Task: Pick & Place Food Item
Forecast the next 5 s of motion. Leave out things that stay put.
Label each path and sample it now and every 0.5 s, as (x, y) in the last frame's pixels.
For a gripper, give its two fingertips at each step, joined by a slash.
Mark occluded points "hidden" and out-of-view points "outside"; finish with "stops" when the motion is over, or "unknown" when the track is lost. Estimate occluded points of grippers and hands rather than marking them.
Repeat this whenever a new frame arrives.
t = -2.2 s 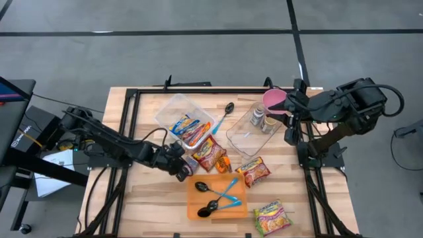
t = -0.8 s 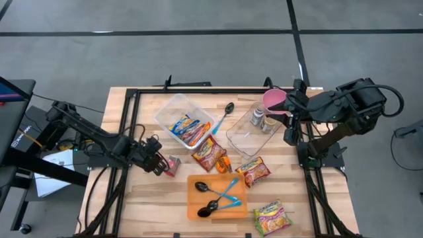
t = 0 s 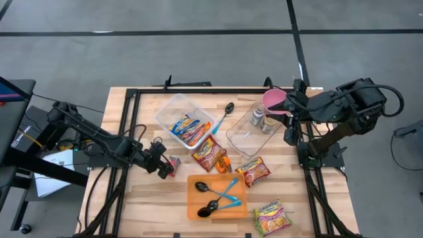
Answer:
spice jar with red lid: (172, 166) (171, 166) (171, 166) (169, 166) (172, 156) (193, 120) (213, 94) (221, 92) (229, 92) (230, 99) (230, 100)
robot's left gripper: (165, 164)/(173, 171) (166, 160)/(178, 165) (169, 159)/(178, 161) (169, 162)/(176, 163) (173, 153)/(176, 149) (194, 112)/(191, 106) (219, 88)/(217, 81) (235, 86)/(233, 79) (236, 89)/(234, 81) (238, 96)/(235, 88) (238, 96)/(235, 89)
robot's right gripper: (266, 114)/(268, 109) (267, 114)/(268, 109) (267, 114)/(268, 109) (267, 115)/(268, 109) (267, 114)/(268, 109) (262, 113)/(262, 107) (241, 109)/(241, 97) (238, 106)/(239, 87) (233, 113)/(230, 96) (229, 111)/(227, 94) (227, 110)/(225, 99)

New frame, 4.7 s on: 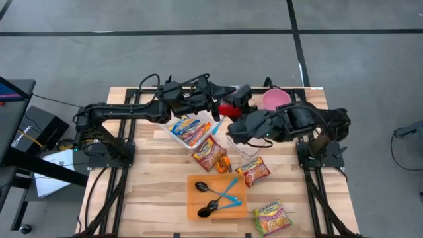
spice jar with red lid: (230, 100) (230, 100) (233, 97) (252, 94) (262, 103) (252, 119) (249, 134) (249, 132) (249, 129) (247, 131) (246, 133)
robot's left gripper: (238, 97)/(236, 89) (237, 96)/(235, 88) (235, 88)/(233, 78) (225, 64)/(222, 56) (213, 50)/(210, 45) (199, 49)/(199, 48) (198, 55)/(199, 56) (200, 59)/(201, 60) (201, 62)/(202, 63) stops
robot's right gripper: (227, 112)/(224, 97) (228, 108)/(226, 98) (230, 105)/(229, 95) (244, 100)/(249, 87) (253, 107)/(259, 97) (241, 123)/(247, 115) (239, 136)/(244, 130) (244, 133)/(249, 129) (244, 129)/(249, 125) (242, 130)/(247, 124) (240, 135)/(245, 129)

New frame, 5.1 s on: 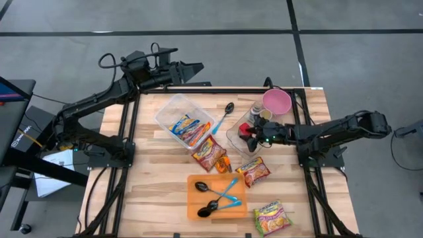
robot's left gripper: (203, 65)/(204, 67) (204, 66)/(205, 69) (204, 66)/(205, 68) (204, 67)/(205, 69) (205, 68)/(205, 71) (205, 69)/(206, 72) (205, 70)/(206, 73) (206, 72)/(206, 76) (208, 82)/(209, 88) (235, 120)/(235, 124) (251, 137)/(251, 137)
robot's right gripper: (240, 136)/(245, 130) (241, 139)/(243, 136) (241, 141)/(241, 141) (239, 135)/(239, 135) (241, 132)/(241, 132) (243, 130)/(243, 130) (241, 130)/(241, 130) (243, 124)/(243, 124) (270, 107)/(270, 107) (282, 101)/(282, 101) (285, 100)/(285, 100)

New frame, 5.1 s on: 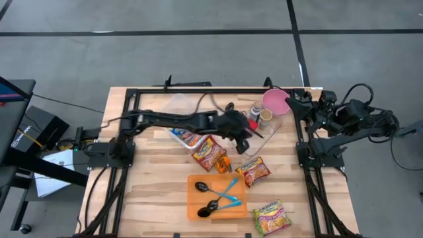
robot's left gripper: (251, 136)/(251, 136) (248, 132)/(248, 132) (245, 129)/(245, 129) (246, 125)/(246, 125) (250, 130)/(250, 130) (251, 131)/(251, 131) (258, 136)/(258, 136) (248, 134)/(247, 139) (251, 124)/(251, 137) (232, 152)/(229, 161) (213, 152)/(210, 159)
robot's right gripper: (285, 100)/(285, 100) (285, 100)/(285, 100) (285, 100)/(285, 100) (285, 101)/(285, 101) (285, 101)/(285, 101) (285, 102)/(285, 102) (285, 101)/(285, 101) (286, 101)/(286, 101) (285, 102)/(285, 102) (280, 106)/(280, 106) (280, 116)/(280, 116)

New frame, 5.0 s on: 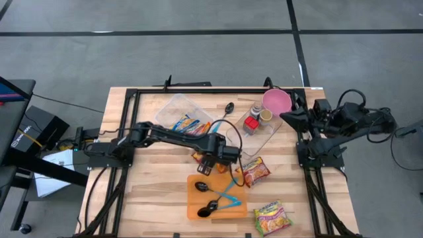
red instant noodle packet: (209, 153) (208, 153) (210, 152) (212, 152) (214, 153) (216, 151) (219, 148) (211, 139) (193, 127) (182, 122) (180, 120)
robot's left gripper: (213, 152)/(210, 159) (208, 151)/(206, 157) (212, 152)/(211, 156) (212, 155)/(212, 155) (214, 152)/(214, 152) (217, 153)/(217, 153) (219, 150)/(219, 150) (208, 138)/(208, 138) (189, 120)/(189, 120) (179, 115)/(179, 115) (178, 115)/(178, 115)
robot's right gripper: (280, 116)/(280, 116) (284, 124)/(284, 124) (283, 124)/(283, 124) (283, 124)/(283, 124) (283, 124)/(283, 124) (283, 124)/(283, 124) (283, 126)/(283, 126) (282, 126)/(282, 126) (282, 127)/(282, 127) (279, 123)/(279, 123) (273, 115)/(273, 115)

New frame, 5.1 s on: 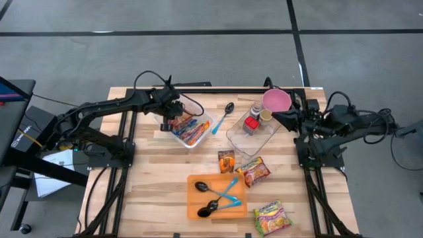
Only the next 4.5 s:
robot's left gripper: (177, 114)/(177, 114) (177, 111)/(177, 116) (182, 102)/(183, 109) (182, 108)/(182, 116) (191, 105)/(192, 112) (201, 103)/(203, 110) (201, 102)/(203, 109) (201, 102)/(203, 109) (201, 102)/(203, 109) (210, 122)/(210, 130)
robot's right gripper: (271, 115)/(271, 115) (270, 113)/(270, 113) (270, 114)/(270, 114) (264, 140)/(263, 137) (274, 183)/(274, 175) (273, 177)/(274, 167) (267, 179)/(268, 171) (268, 174)/(268, 174) (272, 172)/(272, 172) (265, 161)/(265, 161)

